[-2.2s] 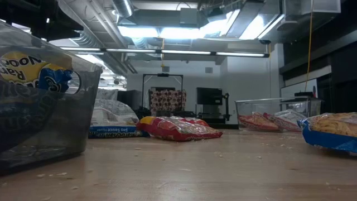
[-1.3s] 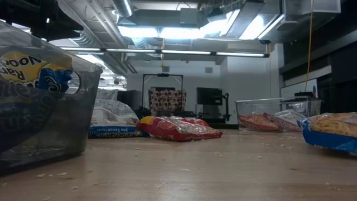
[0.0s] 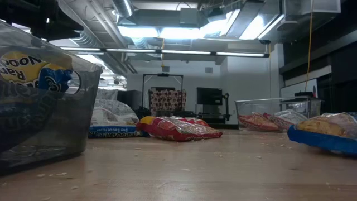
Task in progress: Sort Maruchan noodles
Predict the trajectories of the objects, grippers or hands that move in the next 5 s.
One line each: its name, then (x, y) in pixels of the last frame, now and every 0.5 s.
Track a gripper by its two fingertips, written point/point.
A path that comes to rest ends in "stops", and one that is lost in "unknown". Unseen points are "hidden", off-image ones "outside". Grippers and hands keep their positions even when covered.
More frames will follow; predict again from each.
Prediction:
blue ramen packet: (329, 133) (329, 133) (329, 133) (329, 133) (329, 133) (306, 121) (277, 106) (249, 92) (104, 26) (36, 18) (16, 32)
robot's right gripper: outside outside outside/(353, 9) (312, 63)/(295, 79) (311, 123)/(289, 125) (333, 152)/(305, 148) (324, 146)/(323, 145) (206, 71)/(206, 71) outside outside outside

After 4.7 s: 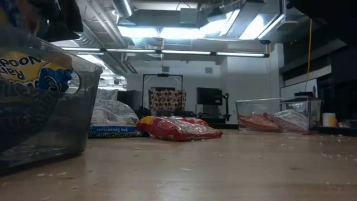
blue ramen packet: (20, 20) (14, 40) (8, 61) (6, 71) stops
blue ramen packet: (109, 119) (109, 119) (109, 119) (109, 119) (109, 119) (109, 120) (111, 120) (110, 117) (95, 90) (39, 25) (47, 34)
blue ramen packet: (27, 96) (29, 99) (31, 102) (32, 103) (32, 103) (32, 103) (32, 103) (32, 103) (32, 103) (32, 103) (33, 108)
robot's right gripper: outside outside outside/(2, 16) outside/(23, 74) (58, 29)/(70, 39) (67, 68)/(83, 75) (73, 116)/(86, 113) (88, 117)/(91, 116) (86, 77)/(87, 77) outside outside

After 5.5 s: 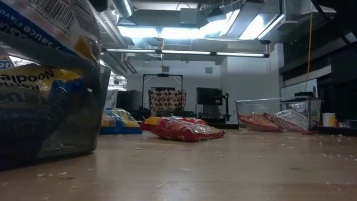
blue ramen packet: (46, 35) (50, 52) (51, 59) (51, 59) (51, 65) (50, 70) stops
blue ramen packet: (33, 109) (40, 118) (42, 120) (42, 121) (44, 123) (45, 126) (46, 128) stops
robot's right gripper: outside outside outside outside (35, 78)/(35, 78) outside (61, 84)/(61, 84) outside outside (66, 14)/(67, 15) (109, 86)/(124, 91)

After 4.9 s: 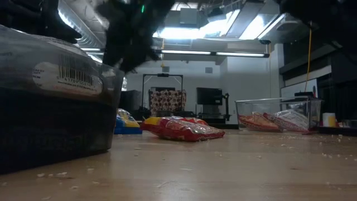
blue ramen packet: (114, 122) (114, 122) (114, 122) (108, 112) (93, 61) (68, 34) (47, 20) (48, 20) (50, 24) (50, 27) (50, 38)
robot's right gripper: (104, 71)/(117, 77) (123, 121)/(138, 118) (124, 132)/(133, 129) (125, 126)/(126, 126) (117, 73)/(117, 73) (95, 24)/(95, 24) (86, 44)/(86, 44) (82, 41)/(88, 46) (94, 12)/(107, 35) outside outside

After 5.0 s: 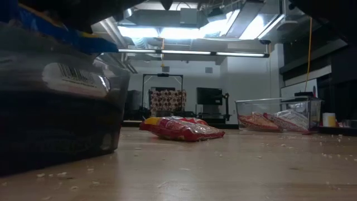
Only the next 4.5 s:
blue ramen packet: (59, 74) (63, 76) (67, 78) stops
blue ramen packet: (50, 38) (53, 42) (56, 46) (57, 45) stops
blue ramen packet: (51, 131) (56, 131) (61, 132) stops
gray translucent bin: (60, 103) (63, 103) (66, 103) stops
red ramen packet: hidden hidden hidden hidden hidden hidden hidden hidden (145, 88) (181, 75)
robot's right gripper: outside outside (46, 68)/(57, 72) (89, 14)/(97, 18) (106, 90)/(120, 90) (100, 117)/(115, 116) (106, 129)/(117, 128) (110, 128)/(110, 128) (128, 84)/(128, 84) (177, 58)/(177, 58)

